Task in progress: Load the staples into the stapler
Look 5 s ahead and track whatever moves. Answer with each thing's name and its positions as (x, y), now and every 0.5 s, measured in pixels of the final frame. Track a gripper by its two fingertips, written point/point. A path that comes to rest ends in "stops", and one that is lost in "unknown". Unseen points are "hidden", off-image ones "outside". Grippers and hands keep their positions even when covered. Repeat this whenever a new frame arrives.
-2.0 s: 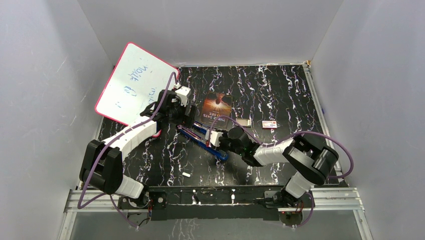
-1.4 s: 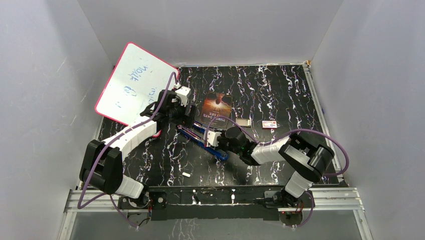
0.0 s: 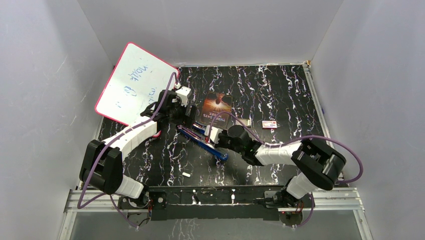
silver staple strip: (209, 144) hidden (190, 161) (188, 166) (188, 166) (188, 166) (188, 166) (188, 164) (193, 151) (215, 131) (213, 129)
robot's right gripper: (214, 134)/(214, 132) (199, 147)/(199, 145) (190, 161)/(190, 159) (188, 168)/(189, 163) (189, 170)/(191, 163) (190, 170)/(192, 163) (190, 168)/(191, 165) (190, 166)/(190, 165) (198, 142)/(199, 141) (217, 134)/(218, 133) (216, 130)/(217, 129)

